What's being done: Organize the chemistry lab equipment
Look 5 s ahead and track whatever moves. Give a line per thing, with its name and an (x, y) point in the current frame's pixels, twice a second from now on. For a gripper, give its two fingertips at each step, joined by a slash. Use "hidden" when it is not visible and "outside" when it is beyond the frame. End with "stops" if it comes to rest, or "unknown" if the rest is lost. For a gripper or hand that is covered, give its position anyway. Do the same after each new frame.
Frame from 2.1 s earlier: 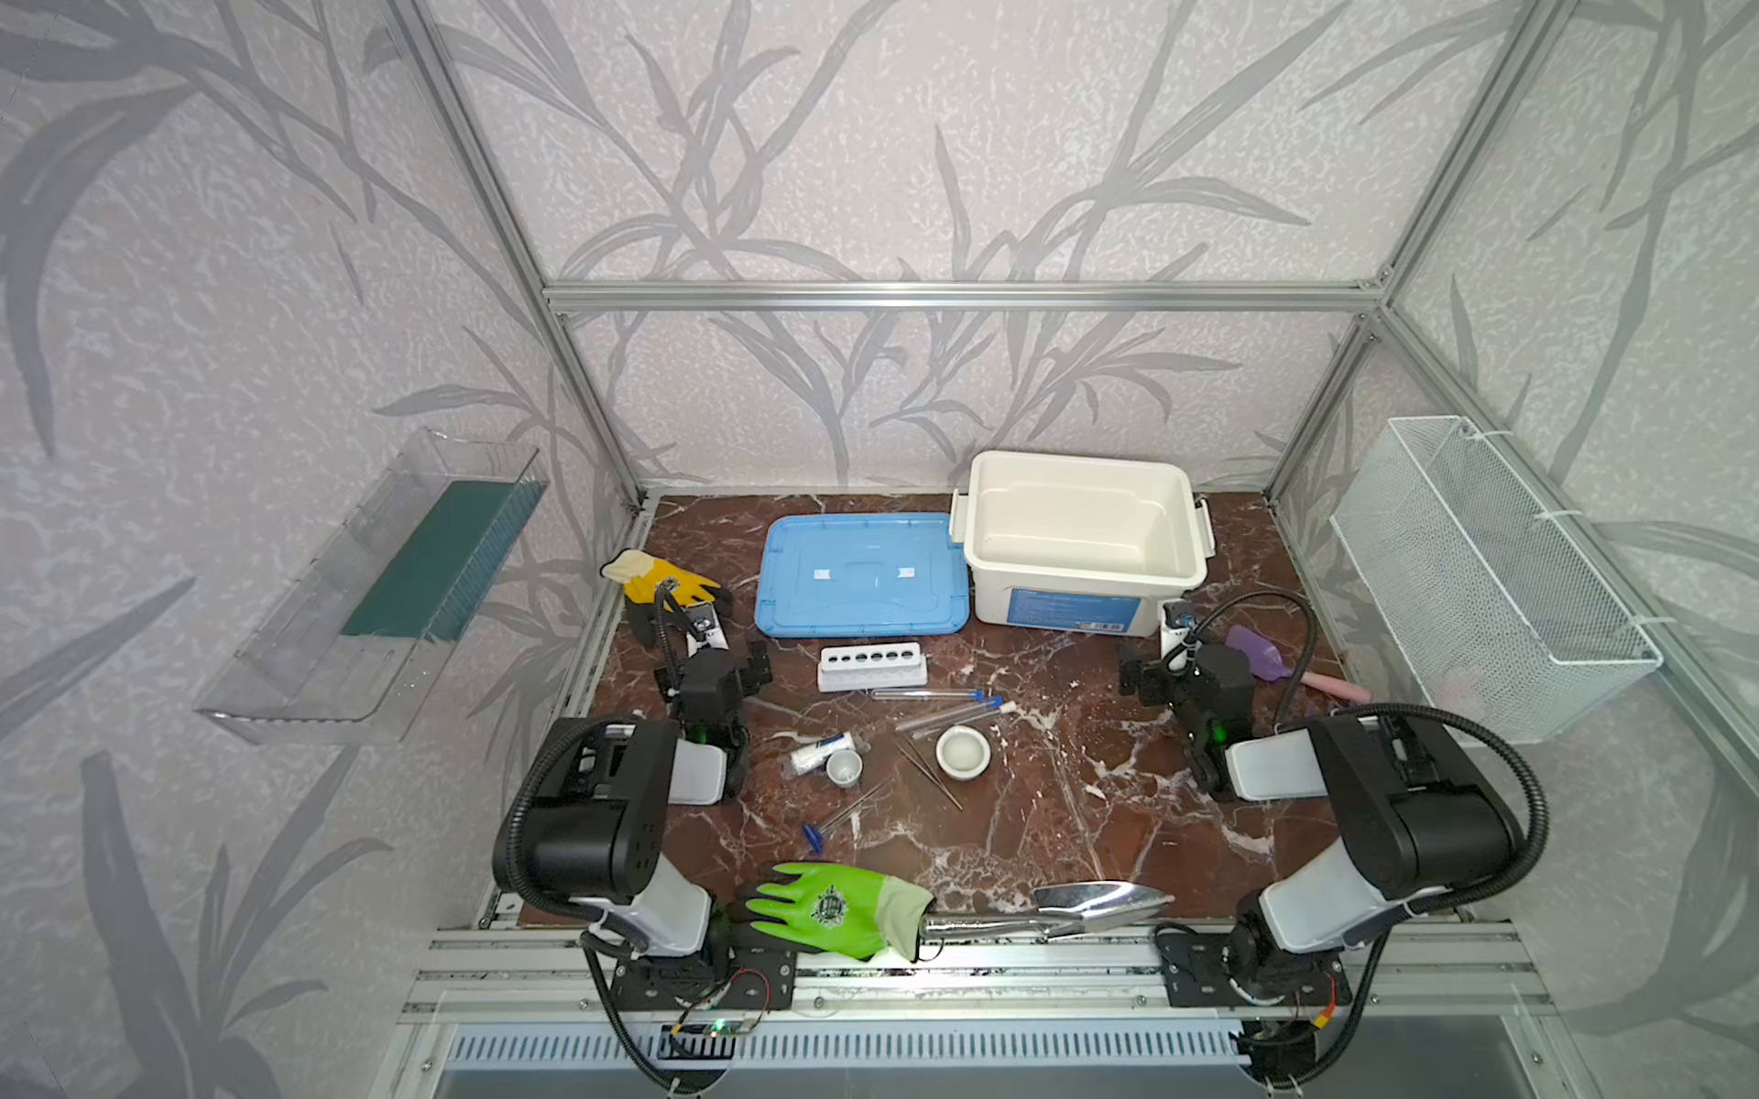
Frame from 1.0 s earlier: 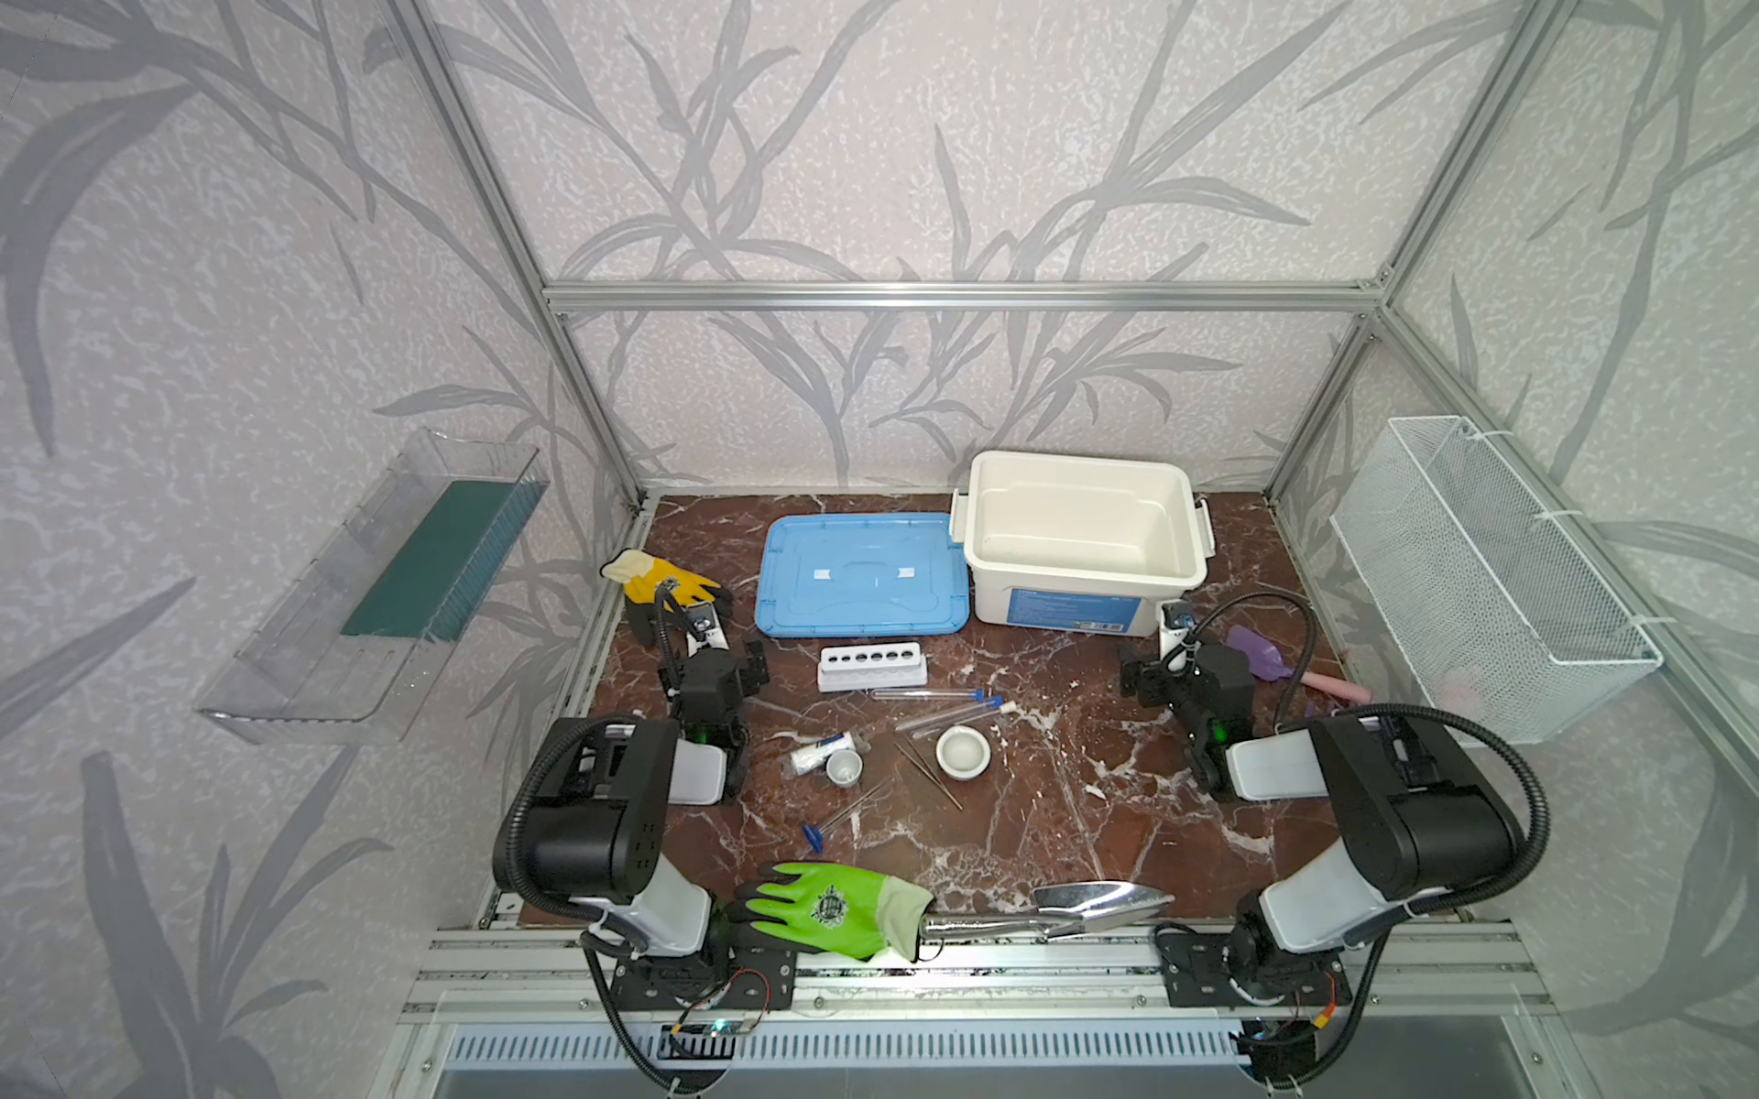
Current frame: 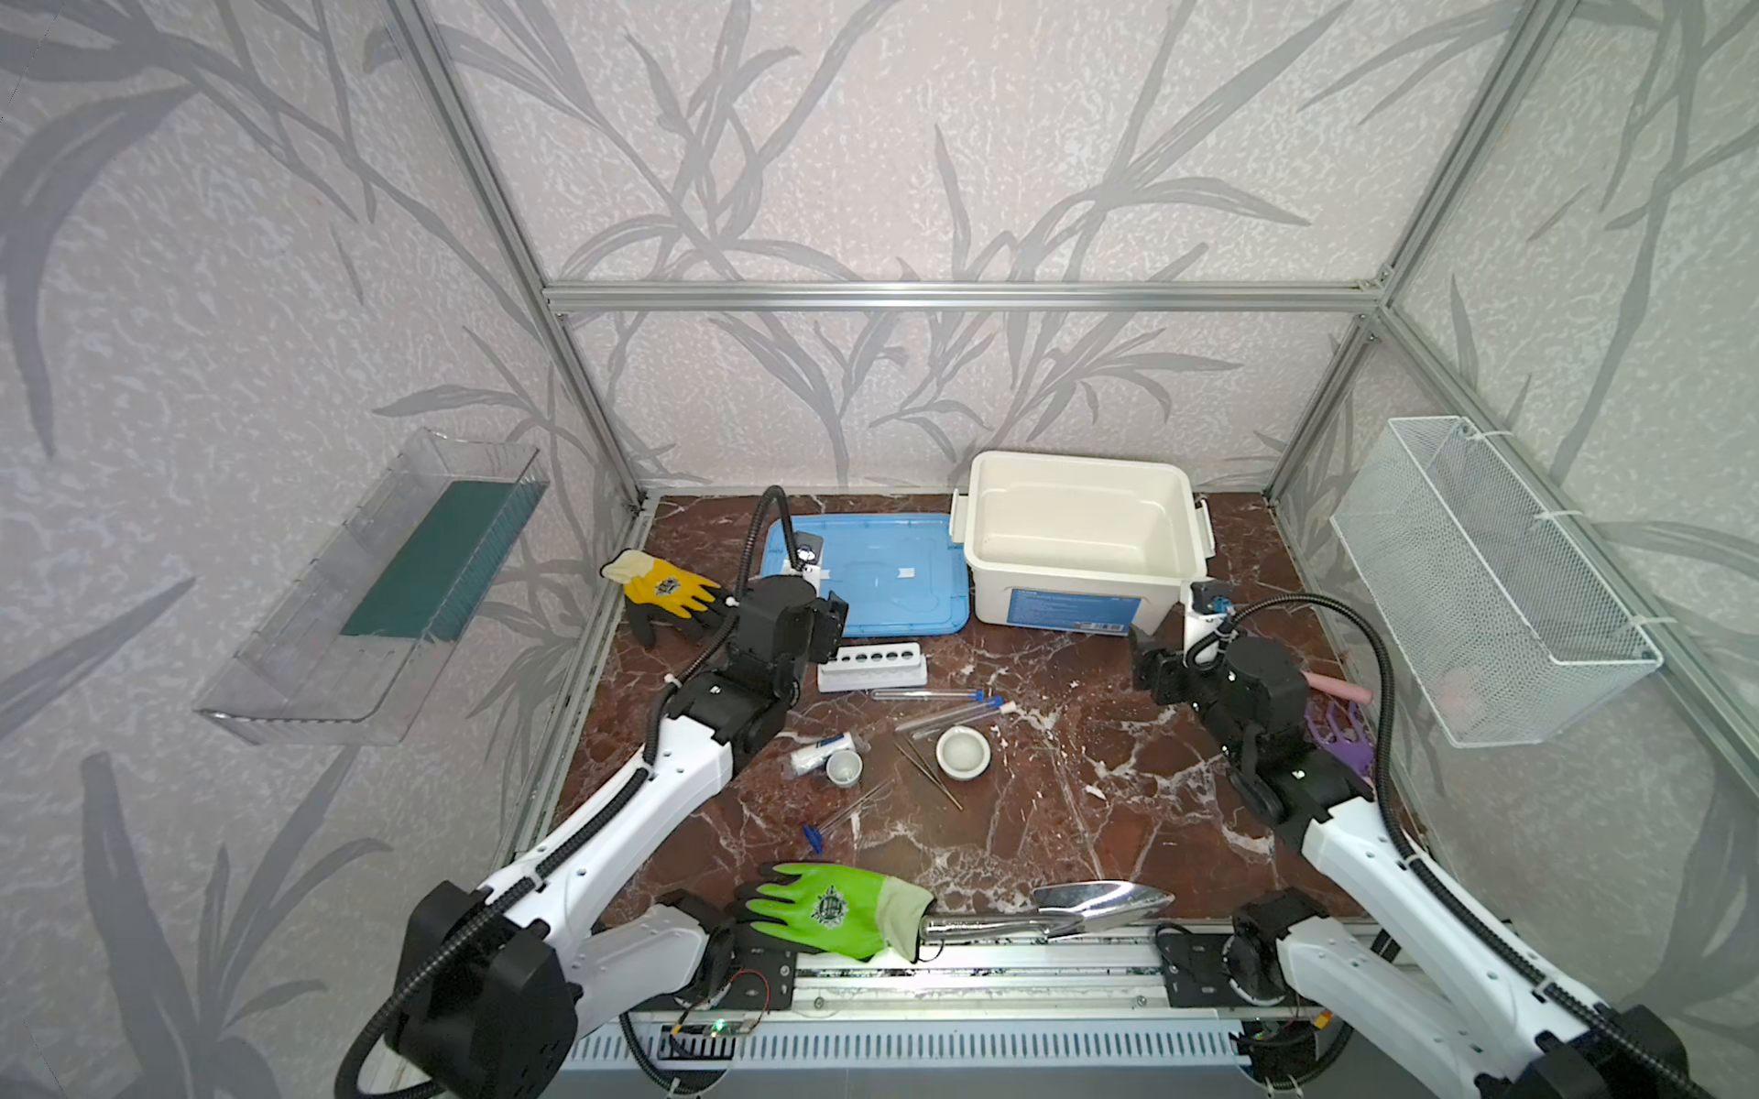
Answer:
robot's left gripper: (774, 583)/(831, 597) (894, 667)/(915, 689) (931, 692)/(939, 704) (934, 689)/(942, 703) (933, 690)/(941, 704) (936, 686)/(944, 701) (938, 688)/(943, 698) (945, 684)/(950, 693) (950, 648)/(957, 657) (940, 656)/(950, 665) (933, 656)/(944, 665)
robot's right gripper: (1128, 629)/(1189, 620) (1098, 644)/(1151, 629) (1095, 643)/(1148, 628) (1093, 646)/(1146, 631) (1091, 648)/(1144, 633) (1087, 651)/(1139, 636) (1085, 651)/(1137, 636) (1085, 650)/(1137, 636) (1073, 660)/(1121, 642) (1017, 646)/(1038, 614) (965, 646)/(984, 618)

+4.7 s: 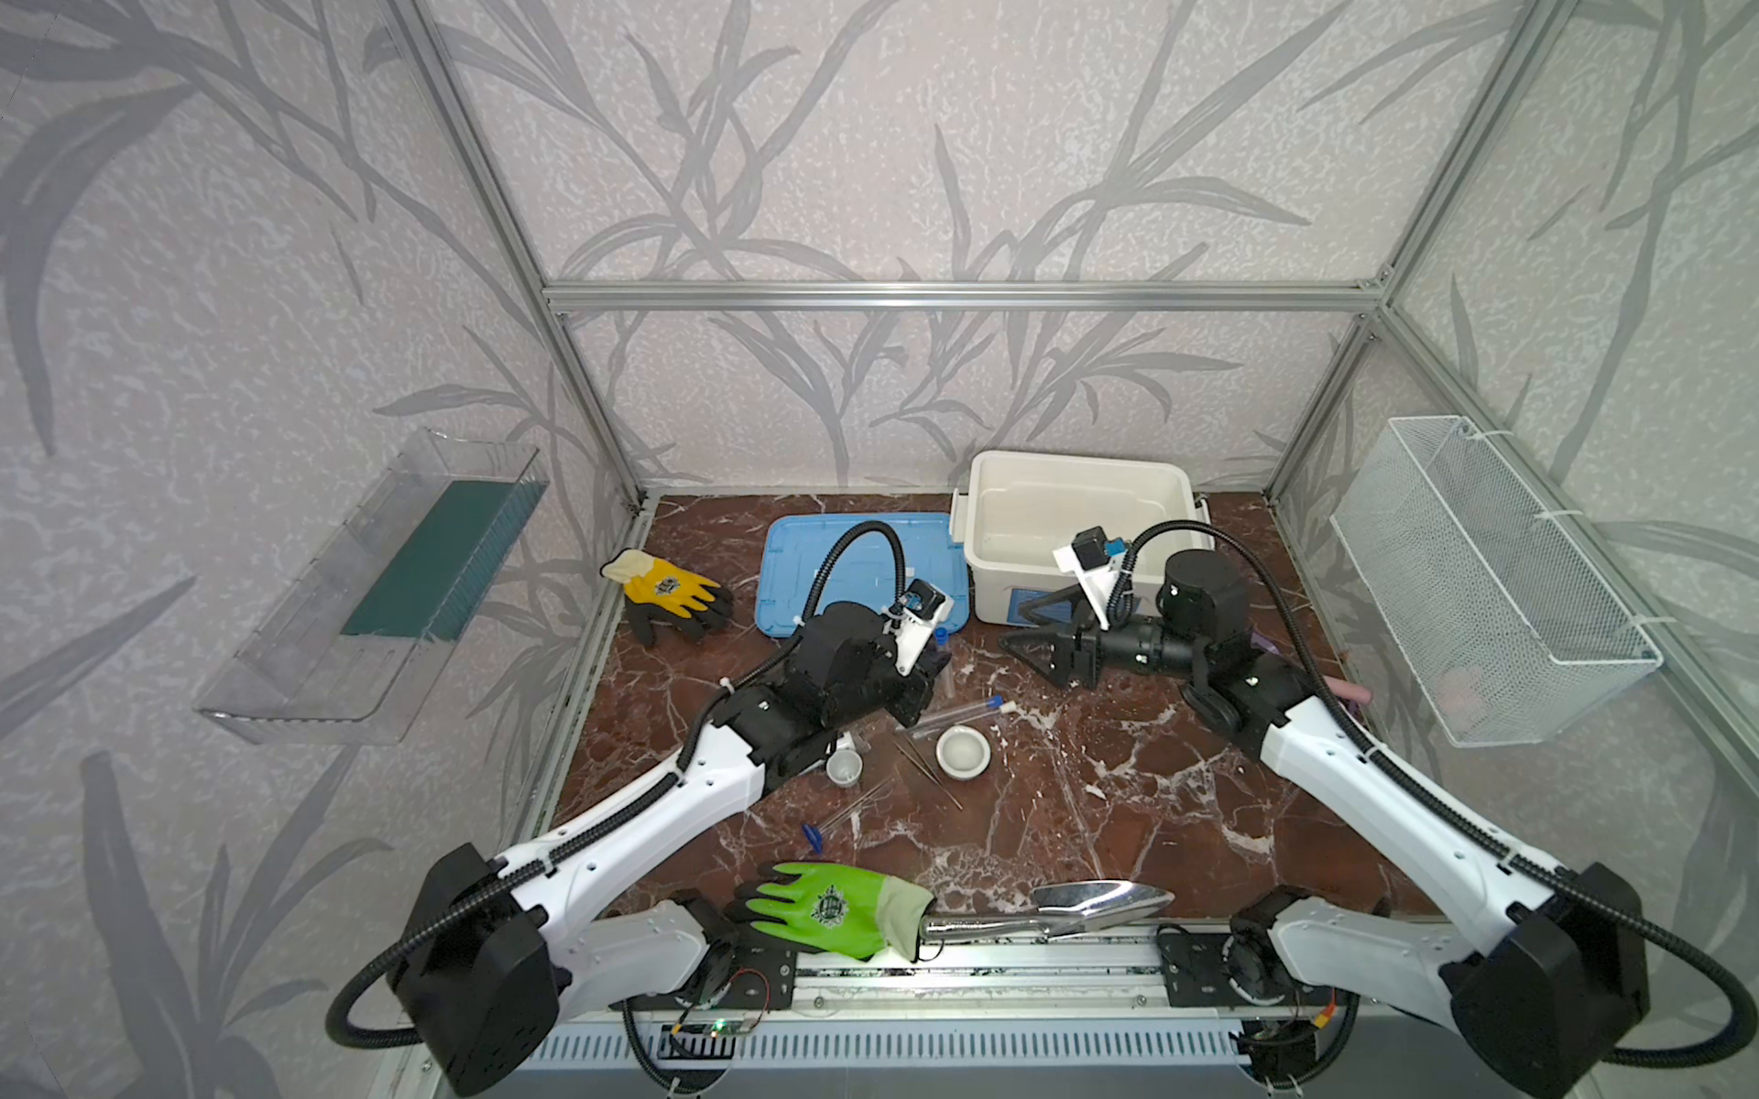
clear test tube with blue cap: (923, 679) (916, 699) (914, 732) (913, 753) (913, 753) (913, 753) (911, 751) (910, 750) (910, 750) (904, 731) (901, 710)
robot's left gripper: (939, 650)/(949, 658) (933, 656)/(942, 664) (911, 669)/(929, 680) (904, 707)/(928, 719) (915, 718)/(938, 729) (919, 718)/(938, 727) (926, 716)/(935, 720) (927, 716)/(939, 722) (928, 720)/(936, 724) (928, 703)/(935, 706) (909, 664)/(915, 667)

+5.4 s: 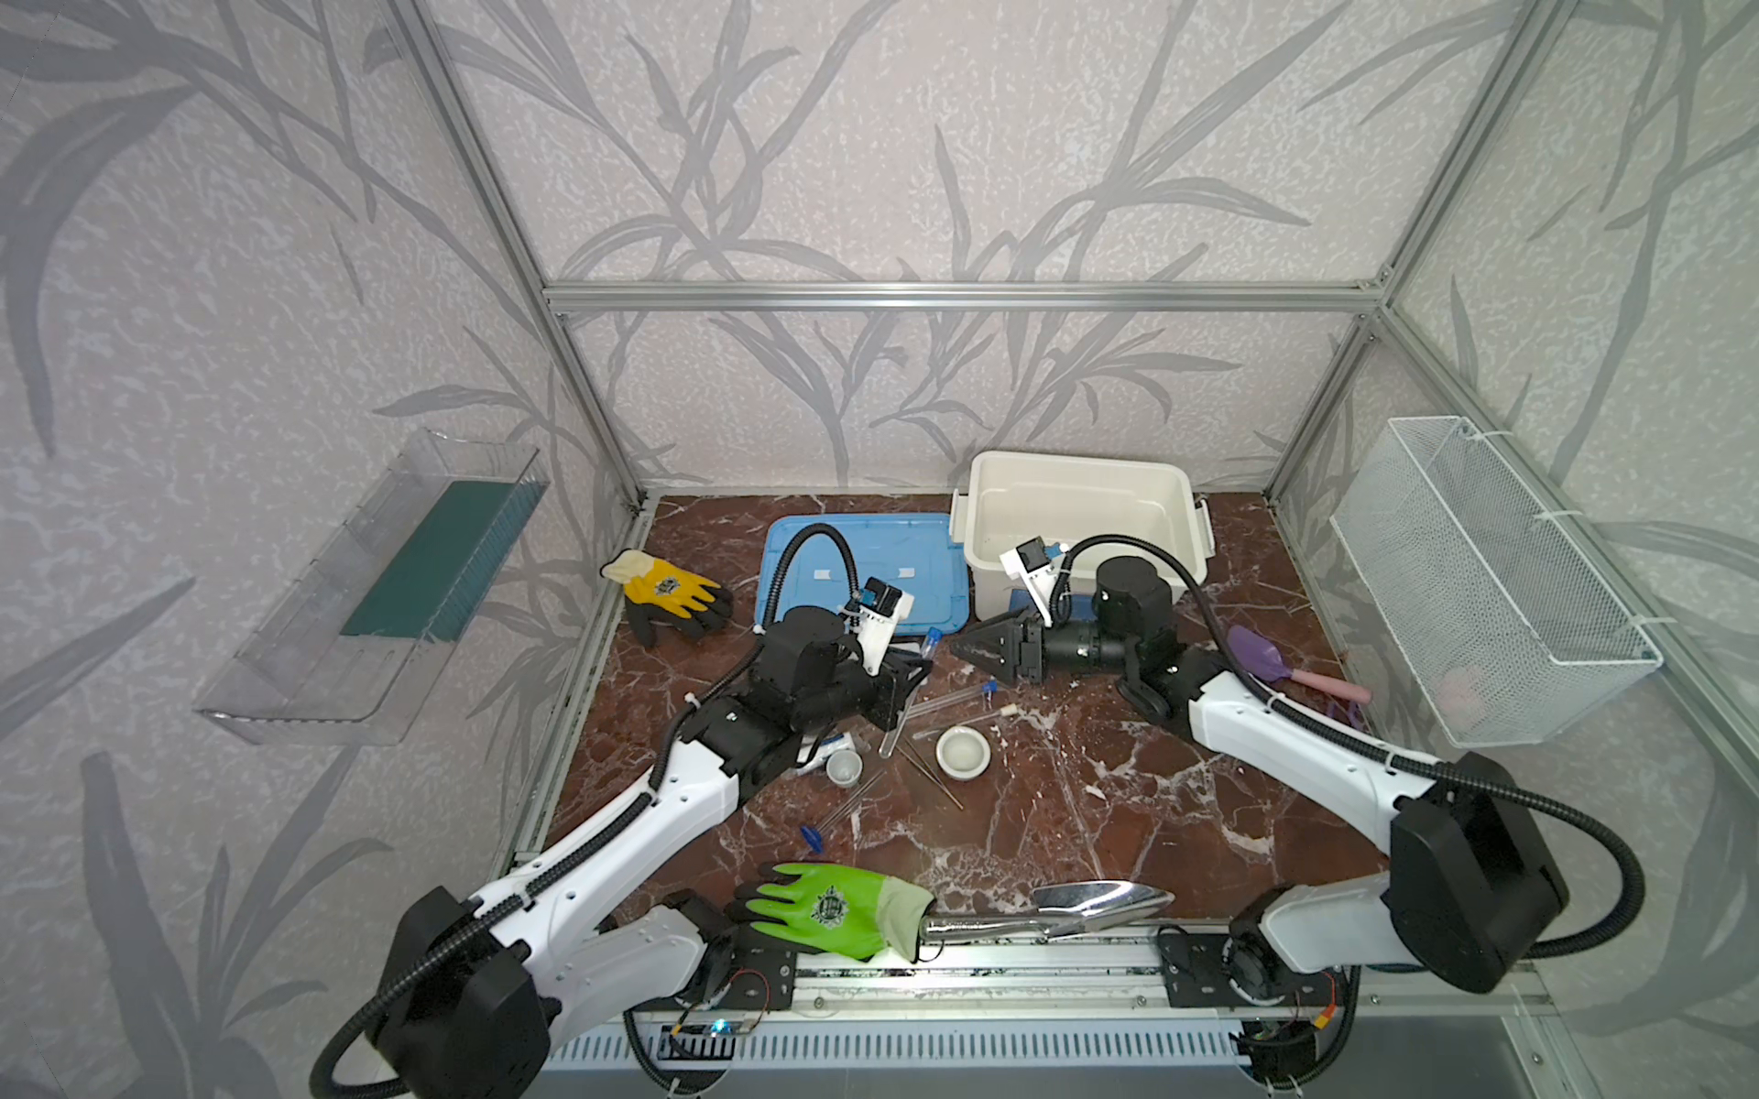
clear test tube with blue cap: (907, 698) (907, 698) (909, 698) (914, 696) (900, 664) (883, 648) (866, 637) stops
robot's left gripper: (923, 662)/(930, 666) (929, 662)/(935, 666) (929, 663)/(935, 667) (927, 663)/(937, 668) (840, 642)/(892, 659) (689, 650)/(755, 644) stops
robot's right gripper: (952, 646)/(965, 634) (930, 648)/(943, 637) (923, 644)/(933, 637) (923, 641)/(926, 638) (907, 613)/(913, 609) (854, 608)/(861, 601) (842, 599)/(850, 592) (836, 596)/(844, 588) (835, 589)/(843, 581) (840, 592)/(848, 584) (845, 603)/(853, 595)

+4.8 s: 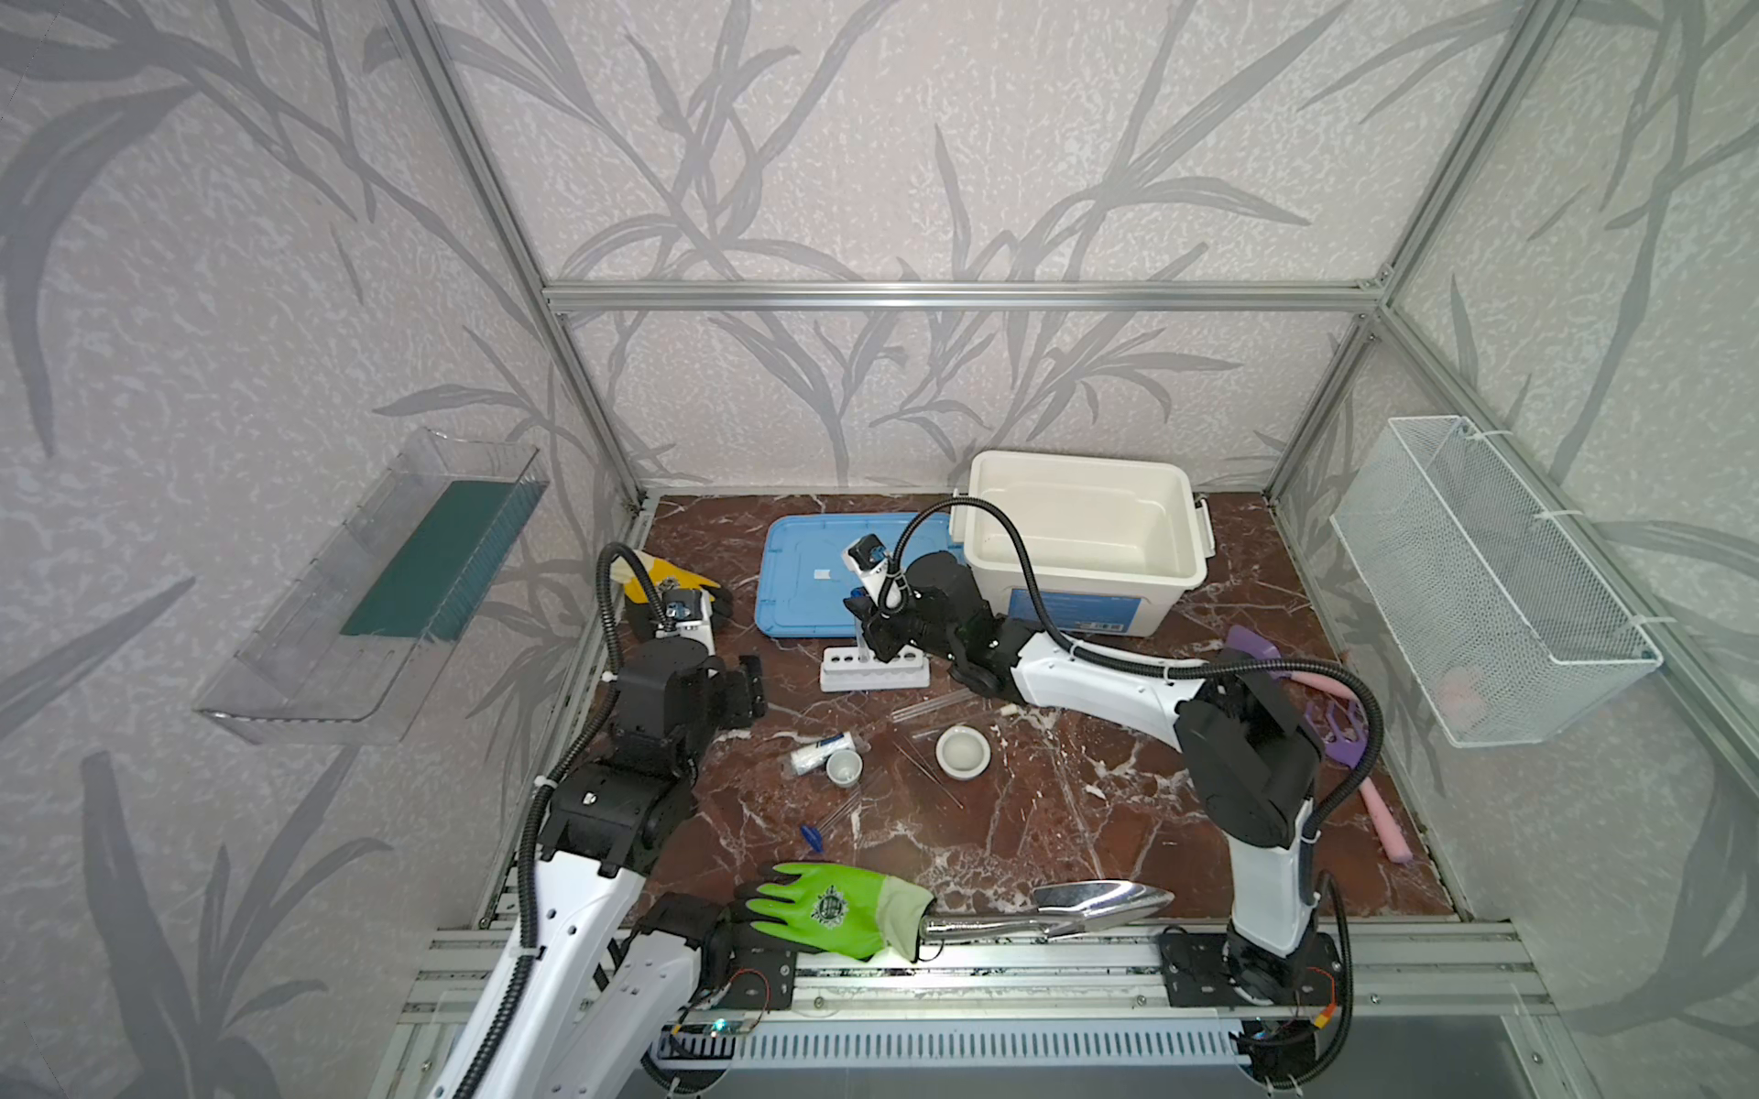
robot's left gripper: (688, 659)/(752, 653) (688, 659)/(752, 653) (689, 658)/(754, 654) (710, 656)/(772, 658) (765, 658)/(822, 671) (887, 661)/(928, 689) (934, 678)/(962, 707) (942, 687)/(965, 716) (944, 685)/(961, 705) stops
robot's right gripper: (846, 602)/(853, 594) (846, 607)/(854, 600) (846, 619)/(857, 607) (846, 624)/(872, 598) (911, 589)/(939, 566) (1030, 593)/(1059, 581) (1062, 602)/(1088, 599) stops

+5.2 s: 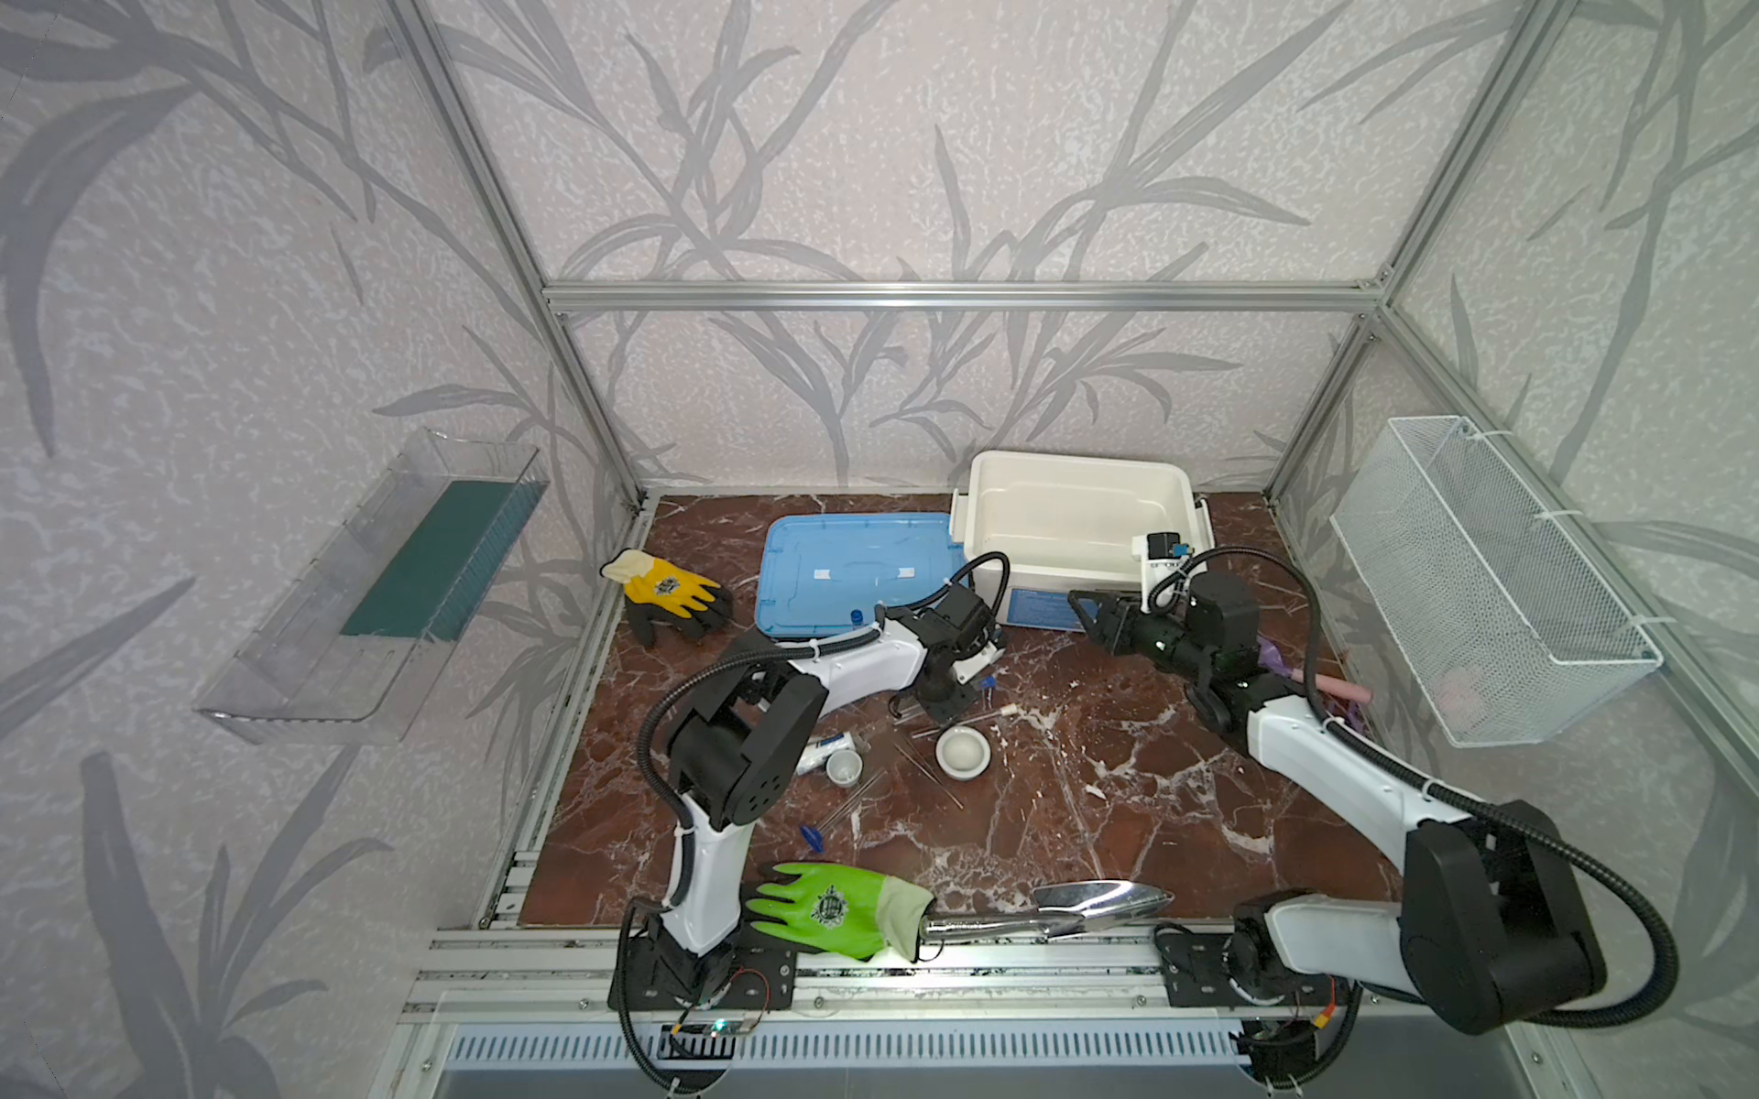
clear test tube with blue cap: (943, 703) (948, 686) (948, 669) (943, 660) (940, 657) (940, 657) (944, 657) (948, 657) (942, 648) (914, 631) (885, 626)
robot's left gripper: (943, 696)/(952, 707) (949, 694)/(955, 702) (948, 669)/(955, 677) (938, 664)/(946, 672) (945, 657)/(953, 665) (947, 658)/(956, 666) (949, 660)/(957, 668) (946, 660)/(955, 669) (918, 640)/(958, 675) (726, 593)/(794, 599) (679, 648)/(747, 642)
robot's right gripper: (1070, 596)/(1093, 595) (1070, 597)/(1093, 597) (1057, 612)/(1077, 611) (1007, 616)/(1027, 605) (982, 625)/(1002, 613) (964, 627)/(978, 618) (963, 622)/(972, 617) (962, 621)/(968, 618) (955, 626)/(961, 622) (900, 594)/(908, 586) (870, 590)/(877, 582)

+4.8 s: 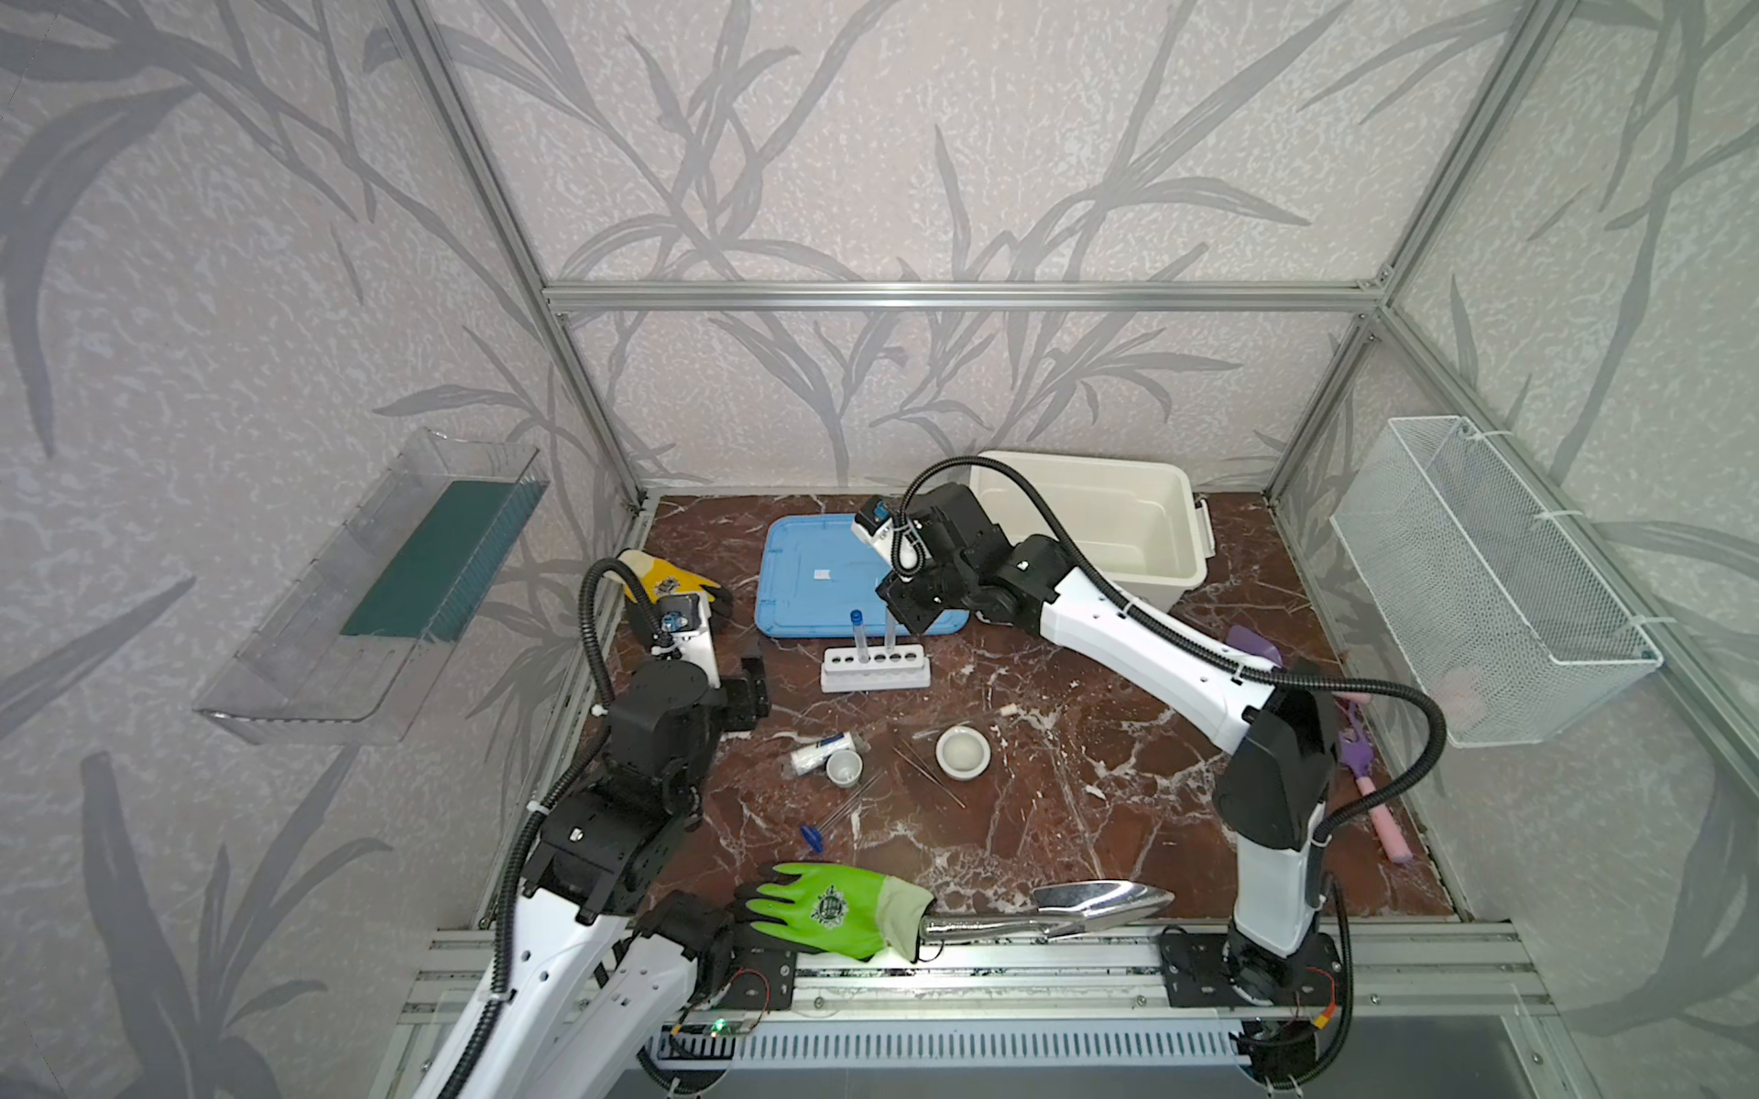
robot's left gripper: (689, 646)/(756, 642) (675, 648)/(743, 640) (679, 650)/(745, 643) (683, 649)/(749, 642) (685, 648)/(751, 642) (687, 647)/(753, 641) (696, 647)/(760, 642) (755, 644)/(812, 653) (879, 668)/(919, 699) (943, 676)/(973, 709) (962, 685)/(989, 716)
robot's right gripper: (878, 593)/(886, 585) (861, 598)/(868, 590) (860, 604)/(868, 596) (860, 608)/(867, 600) (861, 617)/(868, 610) (860, 624)/(869, 614) (859, 635)/(878, 614) (899, 598)/(922, 576) (1011, 599)/(1036, 586) (1049, 604)/(1073, 595) (1065, 594)/(1088, 588)

